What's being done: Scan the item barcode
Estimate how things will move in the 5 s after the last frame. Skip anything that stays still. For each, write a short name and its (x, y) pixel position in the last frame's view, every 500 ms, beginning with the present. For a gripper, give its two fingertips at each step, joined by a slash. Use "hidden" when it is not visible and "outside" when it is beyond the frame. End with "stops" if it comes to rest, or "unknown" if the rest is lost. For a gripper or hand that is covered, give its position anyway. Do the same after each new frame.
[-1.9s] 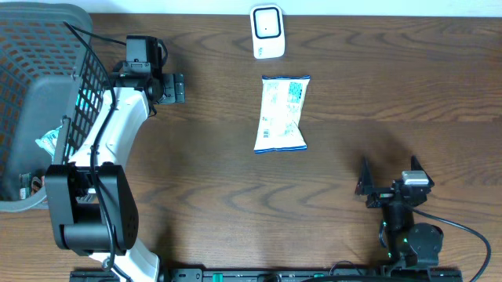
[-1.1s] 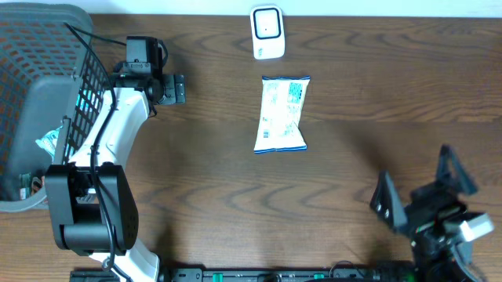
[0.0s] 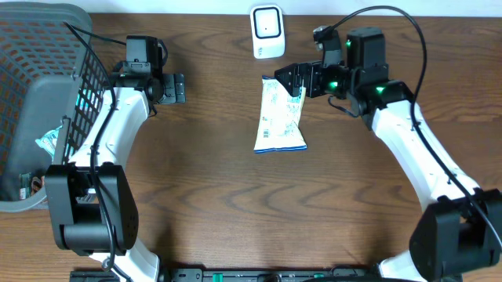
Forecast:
yellow and white snack bag: (282, 114) (282, 114) (282, 114) (282, 114) (282, 114) (284, 112) (288, 109) (294, 105) (302, 108) (310, 117) (313, 118)
right gripper: (275, 73)/(292, 94) (281, 63)/(293, 79) (287, 53)/(293, 64) (279, 68)/(288, 76) (283, 79)/(293, 84) (287, 82)/(295, 86) (290, 80)/(295, 84) (294, 75)/(297, 79) (304, 75)/(306, 79) (312, 84)/(318, 89) (313, 96)/(325, 100)

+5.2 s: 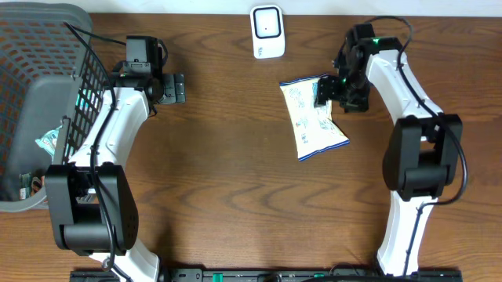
yellow and white snack bag: (313, 118) (313, 118) (318, 112) (366, 72) (352, 96) (327, 102) (326, 102) (323, 103) (318, 104) stops
right gripper: (316, 104)/(328, 108) (306, 120)/(320, 122) (317, 112)/(322, 114) (355, 67)/(359, 69) (333, 90)/(337, 88) (306, 92)/(312, 78) (320, 82)/(335, 84) (331, 92)/(341, 96) (322, 92)/(330, 97) (320, 95)/(327, 100) (313, 100)/(321, 104)

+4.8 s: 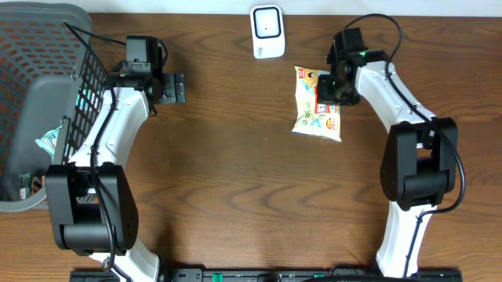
yellow and white snack bag: (318, 104) (315, 106) (315, 106) (313, 107) (312, 109) (312, 110) (309, 117) (309, 119) (310, 120) (310, 120) (306, 121)
right gripper: (318, 97)/(325, 102) (306, 105)/(315, 108) (311, 96)/(318, 101) (309, 94)/(316, 99) (306, 92)/(314, 96) (310, 91)/(317, 97) (301, 102)/(310, 108) (304, 120)/(313, 124) (314, 106)/(324, 112) (309, 104)/(319, 109) (300, 110)/(309, 114)

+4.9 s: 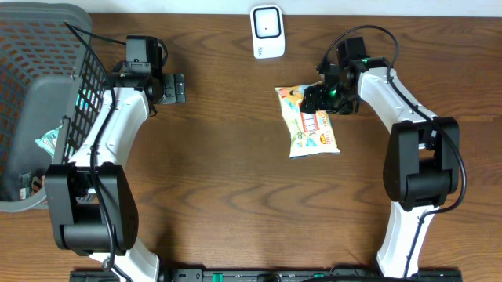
yellow and white snack bag: (307, 121) (299, 124) (296, 107) (288, 72) (289, 76) (281, 63) (272, 35) (265, 13) (268, 7) (346, 25) (443, 62)
right gripper: (300, 108)/(311, 113) (299, 116)/(304, 119) (300, 99)/(304, 103) (293, 67)/(293, 71) (289, 74)/(291, 78) (287, 59)/(288, 63) (285, 23)/(286, 28) (278, 11)/(280, 16) (279, 14)/(280, 19) (352, 27)/(354, 31) (435, 48)/(442, 62)

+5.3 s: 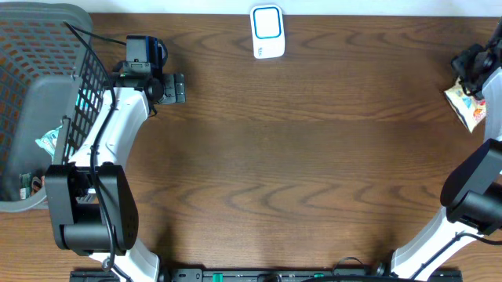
left gripper: (181, 86)/(181, 91) (181, 86)/(181, 91) (181, 86)/(181, 91) (186, 85)/(186, 90) (193, 84)/(193, 89) (221, 77)/(222, 81) outside outside (33, 71)/(32, 80) (61, 104)/(54, 114) (61, 125)/(50, 131)
right gripper: (453, 63)/(468, 91) (395, 50)/(422, 80) (309, 74)/(328, 83) (309, 78)/(327, 85) (322, 79)/(336, 85) stops

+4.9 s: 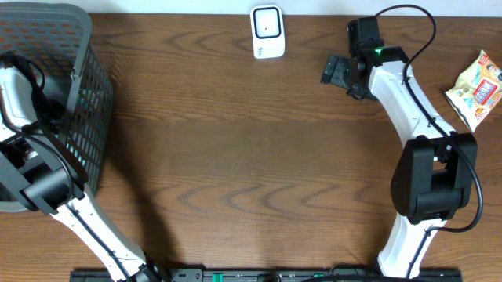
small teal packet: hidden hidden (14, 102) (41, 49) (188, 51) (228, 91) (255, 118) (258, 116) (261, 114) stops
left gripper: (61, 124)/(49, 132) (58, 128)/(53, 131) (8, 86)/(5, 91) (28, 42)/(27, 50) (199, 34)/(198, 40) (241, 72)/(240, 77) (244, 83)/(243, 100) (155, 79)/(153, 91) (66, 74)/(63, 83) (43, 74)/(37, 86) (65, 78)/(55, 98)

